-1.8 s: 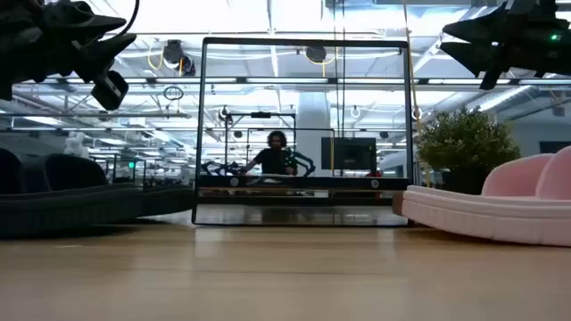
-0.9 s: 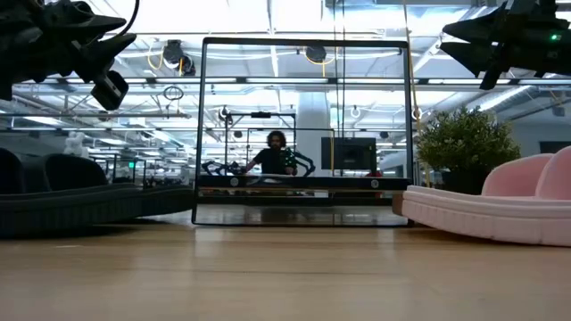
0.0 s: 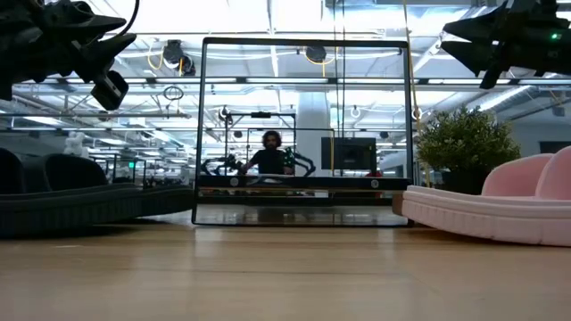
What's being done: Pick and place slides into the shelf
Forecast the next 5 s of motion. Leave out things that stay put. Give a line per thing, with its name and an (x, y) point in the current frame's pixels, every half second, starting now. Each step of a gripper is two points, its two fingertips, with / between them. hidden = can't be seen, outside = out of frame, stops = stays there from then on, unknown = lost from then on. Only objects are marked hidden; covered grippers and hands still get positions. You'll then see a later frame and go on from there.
robot's left gripper: (132, 37)/(122, 24) (135, 39)/(126, 26) (138, 0)/outside outside outside (101, 29)/(103, 17) (54, 82)/(61, 72) (22, 101)/(31, 91) outside/(11, 118) (1, 149)/(12, 139) (32, 138)/(39, 127)
robot's right gripper: (443, 33)/(441, 47) (452, 15)/(446, 35) outside outside outside outside stops

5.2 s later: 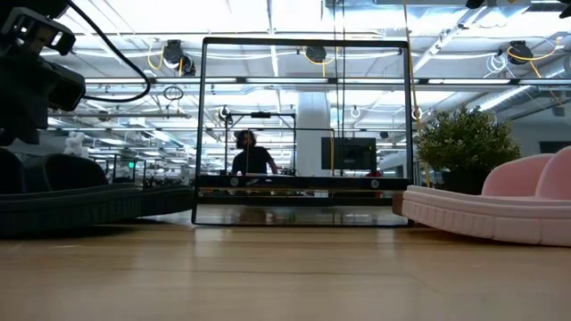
black slide sandal: (100, 188) (100, 188) (100, 188) (102, 189) (105, 191) (107, 192) (89, 169) (136, 61) (224, 66) (269, 99) (281, 128)
robot's left gripper: (32, 138)/(40, 127) (24, 148)/(35, 134) (22, 158)/(43, 135) (24, 180)/(49, 156) (37, 181)/(59, 156) (46, 174)/(47, 172) (64, 122)/(64, 122) (129, 36)/(129, 36) (212, 27)/(212, 27) (244, 88)/(244, 88) (257, 126)/(257, 126)

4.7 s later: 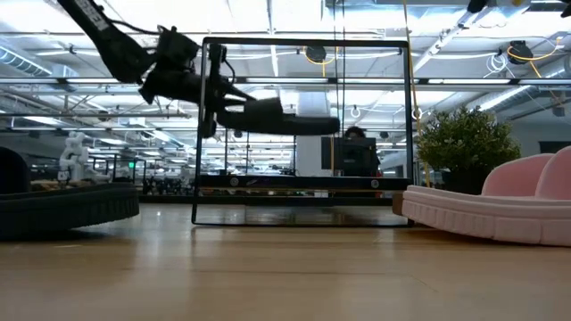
black slide sandal: (276, 119) (285, 134) (294, 150) (295, 158) (291, 161) (288, 163) (288, 163) (290, 161) (291, 160) (291, 161) (296, 156)
robot's left gripper: (253, 100)/(253, 100) (258, 134)/(258, 134) (275, 127)/(275, 127) (271, 141)/(271, 141) (270, 145)/(270, 145) (268, 148)/(269, 146) (268, 148)/(268, 147) (273, 136)/(273, 136) (270, 143)/(270, 143) (271, 143)/(271, 143) (277, 132)/(277, 132)

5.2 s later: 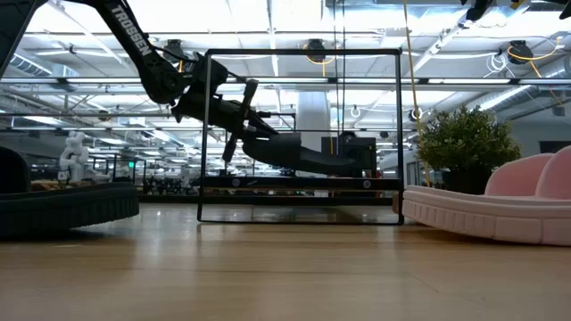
black slide sandal: (297, 155) (294, 160) (292, 163) (291, 164) stops
robot's left gripper: (276, 133)/(276, 133) (276, 139)/(276, 139) (272, 147)/(273, 145) (270, 151)/(273, 145) (266, 156)/(272, 148) stops

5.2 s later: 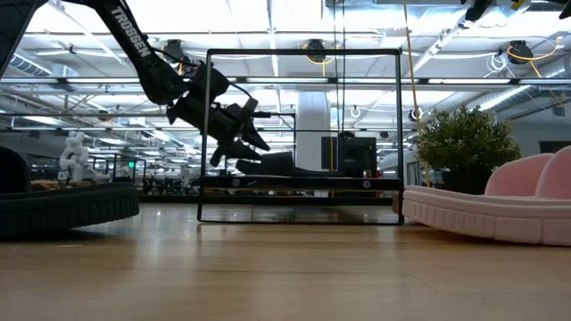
robot's left gripper: (262, 157)/(268, 148) (260, 161)/(266, 153) (260, 155)/(266, 147) (259, 155)/(265, 147) (255, 163)/(262, 156) (259, 150)/(264, 142) (209, 139)/(215, 131) (73, 85)/(86, 72) (14, 62)/(37, 47) outside outside

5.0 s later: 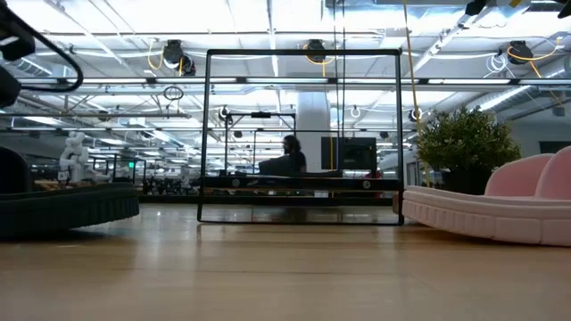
black slide sandal: (57, 203) (60, 202) (63, 202) (69, 202) (73, 202) (77, 203) (81, 203) (87, 201) (95, 201) stops
robot's left gripper: outside outside outside outside outside outside outside outside outside/(17, 150) outside/(12, 152) (17, 167)/(36, 147)

